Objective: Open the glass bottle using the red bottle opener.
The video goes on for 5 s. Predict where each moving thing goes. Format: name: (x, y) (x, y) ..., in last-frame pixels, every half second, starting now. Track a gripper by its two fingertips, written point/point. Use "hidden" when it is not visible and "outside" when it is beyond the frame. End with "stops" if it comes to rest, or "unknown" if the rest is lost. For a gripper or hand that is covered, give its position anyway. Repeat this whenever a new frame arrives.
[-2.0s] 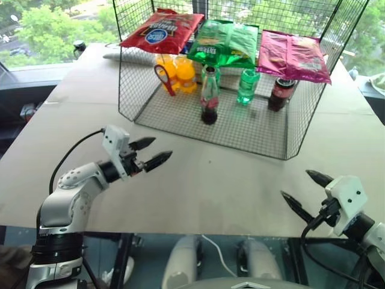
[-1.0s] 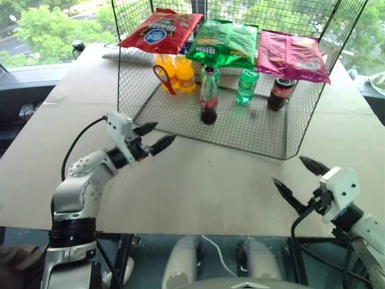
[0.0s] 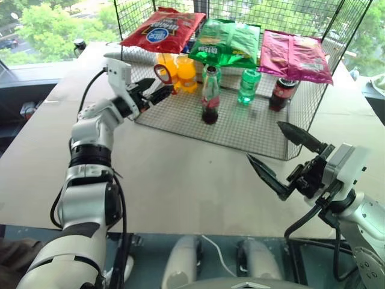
red bottle opener: (164, 79) (164, 78) (164, 78) (165, 77) (167, 74) (173, 103) (209, 133) (222, 141) (221, 149) (219, 150) (220, 153)
left gripper: (155, 78)/(174, 86) (156, 76)/(174, 83) (156, 75)/(172, 82) (159, 77)/(169, 84) (164, 78)/(167, 80) (168, 107)/(170, 108) (204, 135)/(206, 137) (217, 142)/(218, 145) (215, 146)/(217, 149) (213, 148)/(214, 151) (214, 150)/(215, 153)
right gripper: (277, 122)/(246, 154) (280, 125)/(249, 156) (282, 126)/(250, 156) (283, 127)/(251, 156) (283, 128)/(250, 157) (273, 135)/(244, 160) (235, 145)/(220, 167) (225, 149)/(212, 161) (224, 151)/(214, 162) (221, 157)/(218, 162) (220, 159)/(218, 162)

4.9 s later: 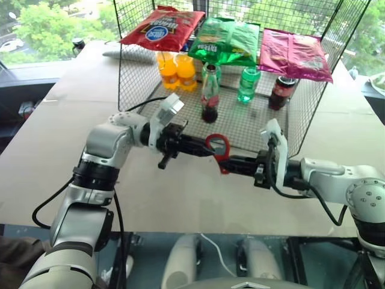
red bottle opener: (220, 152) (220, 153) (222, 153) (240, 139) (254, 133) (257, 132) (259, 132) (260, 131) (260, 131) (259, 134) (256, 133)
glass cola bottle: (210, 98) (210, 98) (210, 98) (210, 98) (210, 98) (210, 98) (210, 97) (207, 115) (205, 137) (206, 142) (206, 142)
red bottle cap: (211, 69) (211, 69) (211, 69) (211, 69) (211, 69) (211, 69) (211, 68) (206, 85) (201, 108) (205, 117) (207, 117)
left gripper: (214, 150)/(215, 153) (215, 150)/(215, 153) (216, 140)/(214, 156) (190, 105)/(203, 118) (186, 82)/(206, 93) (200, 79)/(221, 91) (205, 83)/(223, 93) (205, 102)/(219, 115) (205, 124)/(217, 140) (205, 127)/(218, 147) (205, 125)/(218, 147)
right gripper: (220, 158)/(218, 162) (221, 159)/(218, 163) (223, 161)/(220, 164) (239, 148)/(237, 151) (253, 141)/(251, 144) (255, 140)/(253, 143) (257, 138)/(256, 142) (259, 138)/(257, 141) (260, 137)/(258, 141) (258, 140)/(256, 144) (256, 138)/(254, 142)

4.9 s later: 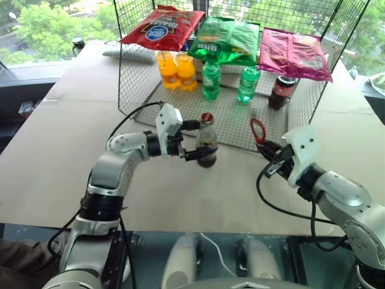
red bottle opener: (259, 135) (245, 125) (231, 122) (218, 119) (214, 119) (221, 117) (225, 116) (219, 119) (219, 117) (220, 116) (221, 114)
left gripper: (205, 124)/(218, 148) (207, 128)/(215, 143) (207, 128)/(215, 142) (207, 128)/(215, 142) (206, 128)/(215, 142) (209, 128)/(217, 143) (212, 128)/(219, 143) stops
right gripper: (259, 141)/(256, 144) (247, 129)/(245, 132) (236, 123)/(233, 127) (224, 118)/(222, 122) (221, 117)/(218, 121) (229, 112)/(227, 117) (232, 110)/(231, 115) (225, 117)/(223, 121) (226, 115)/(224, 119) (227, 113)/(225, 118) (228, 110)/(227, 114)

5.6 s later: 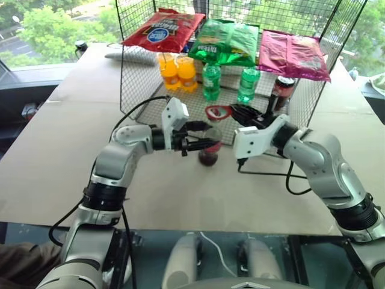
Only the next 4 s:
red bottle opener: (223, 111) (221, 111) (223, 120) (233, 143) (242, 166) (242, 173) (239, 176) stops
glass cola bottle: (211, 140) (211, 140) (210, 140) (210, 141) (210, 143) (207, 143) (205, 144) stops
red bottle cap: (215, 112) (201, 145) (180, 173) hidden hidden hidden hidden hidden hidden
left gripper: (213, 126)/(221, 141) (213, 126)/(221, 141) (213, 127)/(221, 142) (212, 128)/(220, 143) (212, 129)/(220, 144) (208, 129)/(217, 146) (203, 129)/(213, 146) (196, 122)/(209, 146) (195, 129)/(205, 156)
right gripper: (230, 105)/(229, 110) (229, 105)/(227, 110) (229, 116)/(227, 120) (235, 145)/(233, 149) (241, 175)/(239, 177) (251, 168)/(241, 175) (257, 149)/(239, 163) (242, 135)/(222, 159) (244, 135)/(225, 158)

